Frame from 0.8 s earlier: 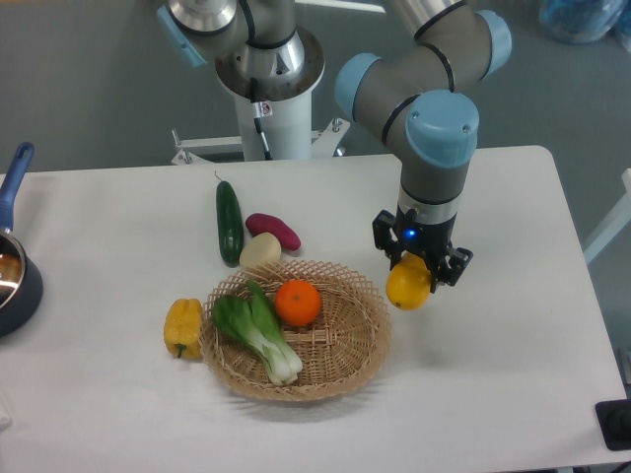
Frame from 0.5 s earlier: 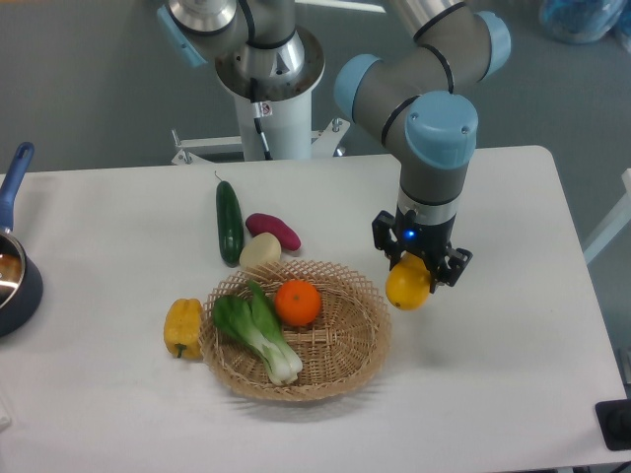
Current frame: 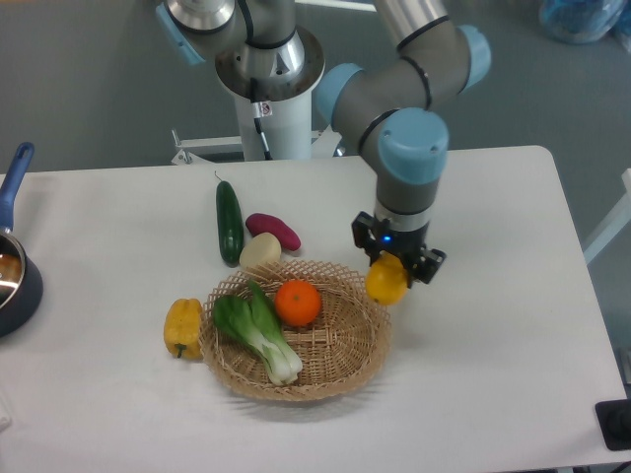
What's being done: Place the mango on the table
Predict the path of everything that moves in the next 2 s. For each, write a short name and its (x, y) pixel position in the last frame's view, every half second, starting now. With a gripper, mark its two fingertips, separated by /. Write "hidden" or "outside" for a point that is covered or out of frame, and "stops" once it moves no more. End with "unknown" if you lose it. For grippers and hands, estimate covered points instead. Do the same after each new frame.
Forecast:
yellow mango: (389, 275) (365, 244) (353, 217) (378, 210) (386, 212)
gripper: (398, 280)/(388, 274) (359, 248)/(352, 241) (353, 224)/(345, 214) (395, 223)/(372, 197) (421, 238)/(382, 210)

